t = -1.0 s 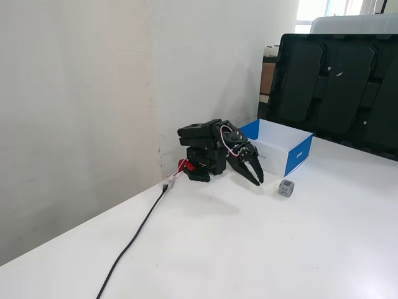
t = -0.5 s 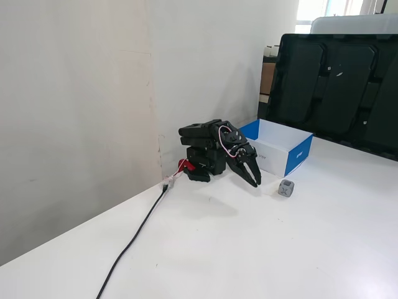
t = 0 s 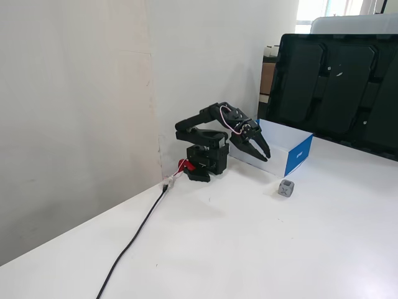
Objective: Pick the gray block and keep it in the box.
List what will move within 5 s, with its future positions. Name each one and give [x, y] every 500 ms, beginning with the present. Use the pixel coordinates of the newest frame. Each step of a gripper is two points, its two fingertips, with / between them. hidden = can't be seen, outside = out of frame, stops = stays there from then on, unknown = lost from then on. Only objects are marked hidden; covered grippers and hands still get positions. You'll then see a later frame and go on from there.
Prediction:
gray block: [286, 188] [286, 188] [286, 188] [286, 189] [286, 164] [286, 121] [271, 114] [284, 147] stops
black robot gripper: [266, 161]/[270, 158] [267, 167]/[295, 158] [274, 180]/[304, 175] [278, 186]/[297, 185] [280, 165]/[293, 163] [282, 126]/[290, 119] [267, 120]/[275, 112] [275, 138]/[292, 121] [267, 165]/[271, 162] [256, 187]/[260, 184] [254, 188]/[259, 186]

